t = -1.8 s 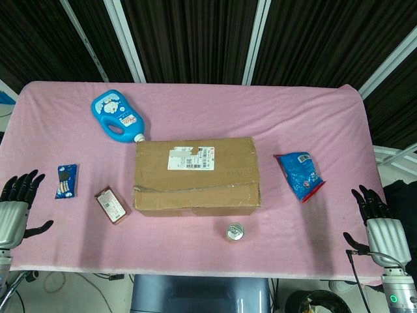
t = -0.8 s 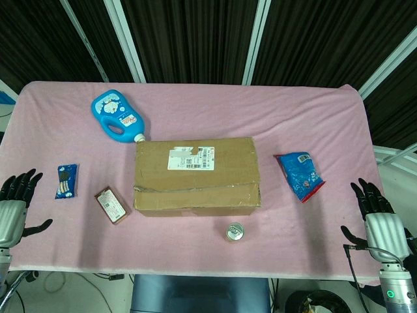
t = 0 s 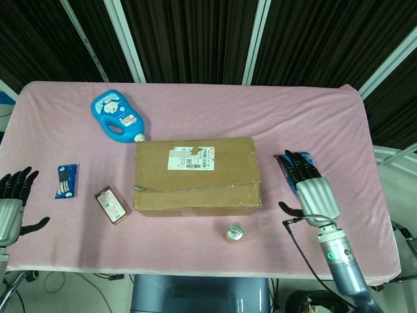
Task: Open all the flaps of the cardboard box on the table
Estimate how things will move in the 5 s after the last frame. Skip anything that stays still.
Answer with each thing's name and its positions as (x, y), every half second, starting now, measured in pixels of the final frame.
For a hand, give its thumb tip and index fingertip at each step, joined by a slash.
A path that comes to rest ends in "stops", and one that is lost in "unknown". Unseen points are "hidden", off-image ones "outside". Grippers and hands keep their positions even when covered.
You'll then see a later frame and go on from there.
left robot hand: (49, 218)/(38, 171) (48, 217)/(36, 171) (47, 217)/(35, 170) (47, 217)/(35, 170) (47, 216)/(33, 170) (48, 216)/(34, 170) (48, 216)/(34, 170) (49, 217)/(36, 170) (63, 211)/(56, 164) (94, 171)/(104, 138) (137, 150)/(154, 132)
right robot hand: (280, 203)/(278, 156) (249, 183)/(245, 144) (248, 182)/(245, 143) (246, 192)/(243, 153) (239, 182)/(233, 138) (232, 150)/(229, 106) (222, 111)/(218, 68) (247, 125)/(245, 80) (318, 171)/(327, 128) (342, 190)/(357, 149) (346, 192)/(363, 152)

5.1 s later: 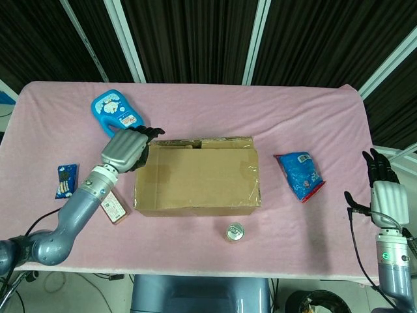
left robot hand: (146, 147)/(164, 132) (159, 154)/(173, 142) (164, 153)/(177, 145) (173, 163)/(193, 157) (178, 191)/(199, 188) (173, 208)/(190, 198) (132, 193)/(139, 154) (55, 183)/(48, 143) (34, 195)/(17, 156) (31, 196)/(12, 158) (32, 196)/(12, 158)
right robot hand: (346, 192)/(364, 152) (347, 192)/(365, 152) (347, 192)/(364, 153) (347, 192)/(364, 154) (346, 193)/(363, 155) (345, 195)/(361, 155) (343, 196)/(359, 157) (338, 189)/(351, 149) (284, 172)/(277, 133) (223, 177)/(206, 160) (202, 190)/(186, 179)

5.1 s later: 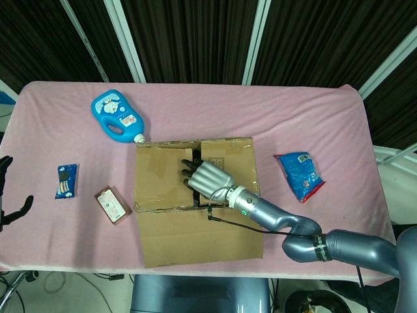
left robot hand: (32, 196)/(12, 158) (33, 196)/(14, 158) (34, 197)/(16, 158) (35, 197)/(16, 158) (35, 197)/(17, 159) (35, 198)/(17, 160) (36, 199)/(17, 160) (36, 199)/(19, 160) (42, 196)/(30, 158) (84, 183)/(93, 147) (152, 173)/(180, 153)
right robot hand: (199, 192)/(184, 182) (201, 192)/(194, 185) (209, 186)/(198, 175) (220, 180)/(208, 160) (233, 166)/(221, 149) (246, 156)/(234, 140) (273, 150)/(261, 134) (302, 154)/(289, 138) (326, 163)/(306, 135) (339, 185)/(335, 146) (341, 190)/(343, 149)

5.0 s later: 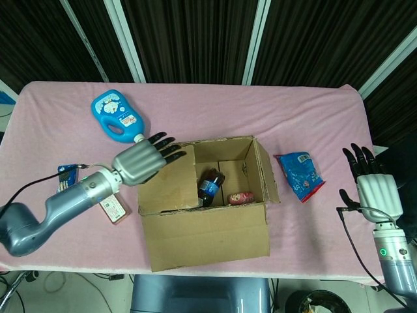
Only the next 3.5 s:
left robot hand: (156, 172)/(186, 153) (198, 183)/(214, 172) (198, 185)/(211, 176) (191, 175)/(203, 167) (159, 176)/(173, 169) (112, 181)/(127, 173) (70, 195)/(79, 169) (50, 209)/(53, 157)
right robot hand: (341, 190)/(343, 149) (341, 188)/(345, 146) (341, 187)/(345, 146) (340, 188)/(345, 146) (344, 187)/(350, 146) (340, 189)/(346, 148) (338, 202)/(340, 161) (340, 213)/(339, 171)

